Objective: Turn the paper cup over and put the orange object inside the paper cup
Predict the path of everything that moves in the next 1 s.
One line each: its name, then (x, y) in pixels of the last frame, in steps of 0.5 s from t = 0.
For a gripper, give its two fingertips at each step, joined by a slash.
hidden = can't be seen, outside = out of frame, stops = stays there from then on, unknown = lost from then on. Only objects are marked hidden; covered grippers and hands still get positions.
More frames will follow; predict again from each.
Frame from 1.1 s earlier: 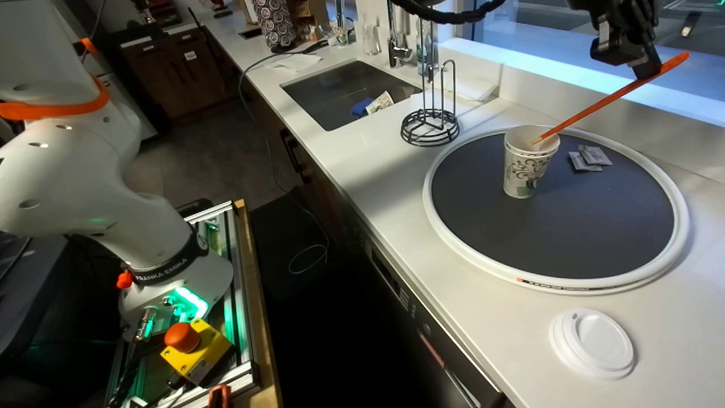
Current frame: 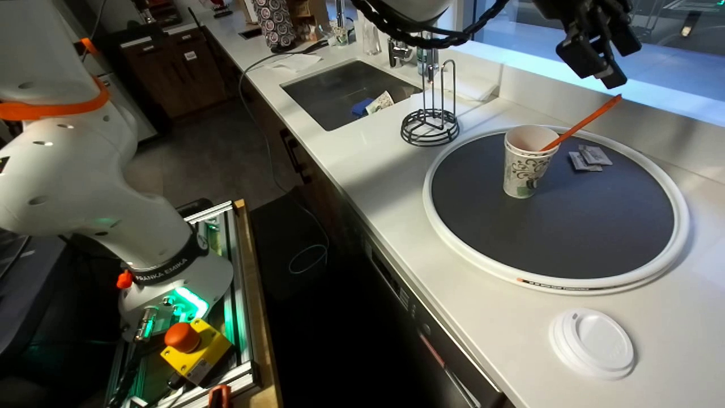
gripper: (632, 54)/(620, 83) (617, 45)/(587, 88) (596, 51)/(538, 84)

